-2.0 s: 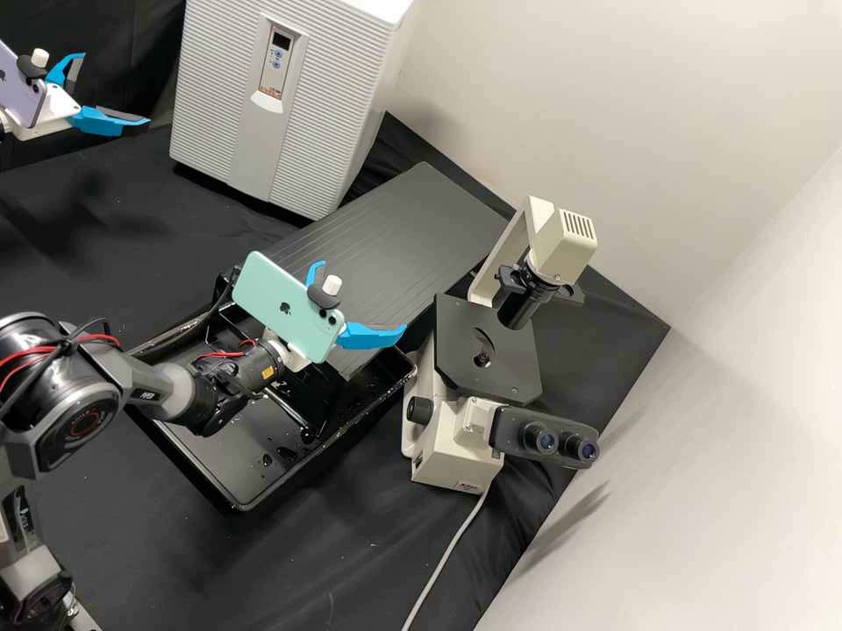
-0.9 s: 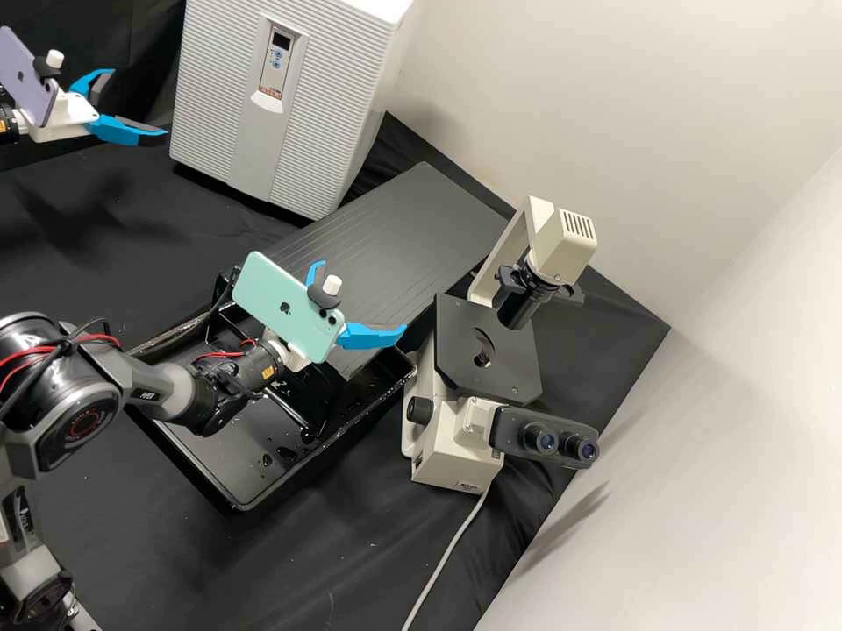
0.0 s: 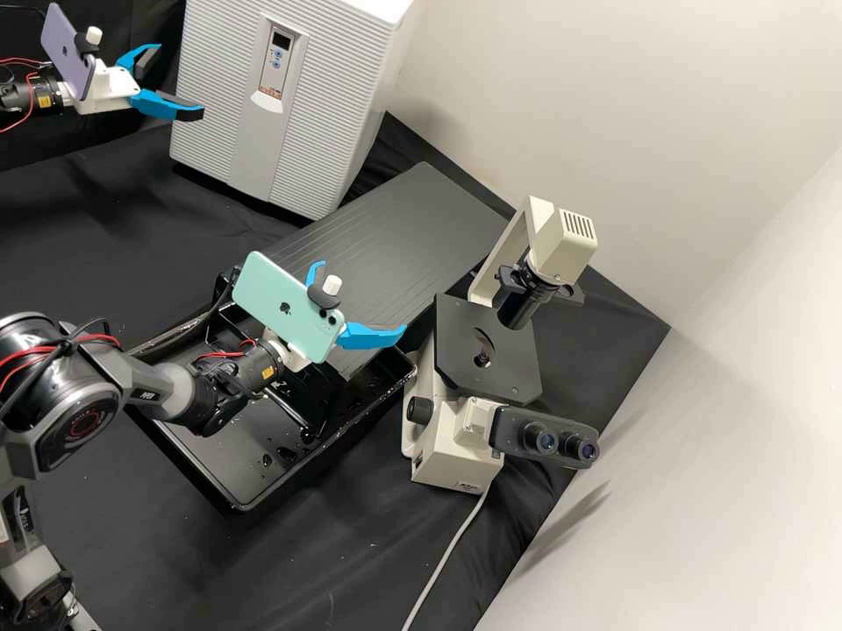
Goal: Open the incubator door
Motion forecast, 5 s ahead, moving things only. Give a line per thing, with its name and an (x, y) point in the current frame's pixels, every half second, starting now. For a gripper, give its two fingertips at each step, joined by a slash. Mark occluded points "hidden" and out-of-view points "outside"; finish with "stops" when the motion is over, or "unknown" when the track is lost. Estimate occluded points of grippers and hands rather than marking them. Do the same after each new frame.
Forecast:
left gripper: (160, 46)/(204, 110) (179, 50)/(219, 112) (184, 56)/(222, 115) (179, 48)/(219, 106) (178, 37)/(220, 97) (187, 32)/(231, 89) (189, 35)/(232, 88) stops

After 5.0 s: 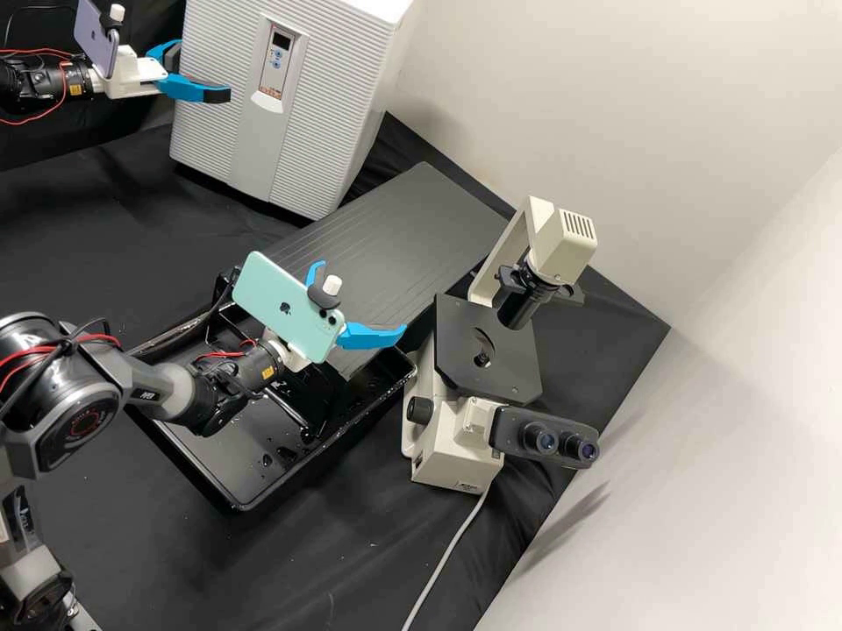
left gripper: (188, 41)/(230, 93) (191, 42)/(227, 84) (194, 43)/(224, 75) (194, 45)/(224, 77) (191, 47)/(226, 88) (189, 50)/(229, 99) (189, 51)/(229, 101) (188, 51)/(226, 97) (190, 53)/(221, 89) (191, 54)/(216, 81) (192, 55)/(212, 75)

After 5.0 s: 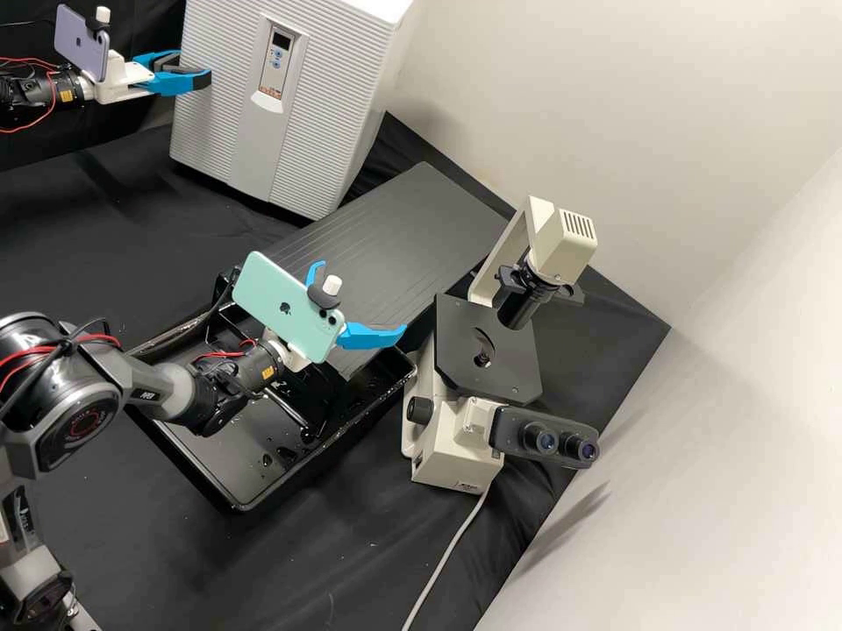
white ribbed incubator door: (274, 96) (272, 100) (271, 106) (276, 116) (282, 127) (288, 133) (288, 133) (292, 136) (299, 140) (305, 143) (305, 143)
left gripper: (192, 55)/(212, 75) (185, 62)/(201, 80) (174, 71)/(186, 89) (162, 72)/(172, 89) (150, 73)/(157, 89) (164, 79)/(170, 93) (204, 84)/(209, 100) (229, 106)/(232, 126) (232, 109)/(234, 130) (230, 107)/(233, 126) (162, 81)/(182, 112)

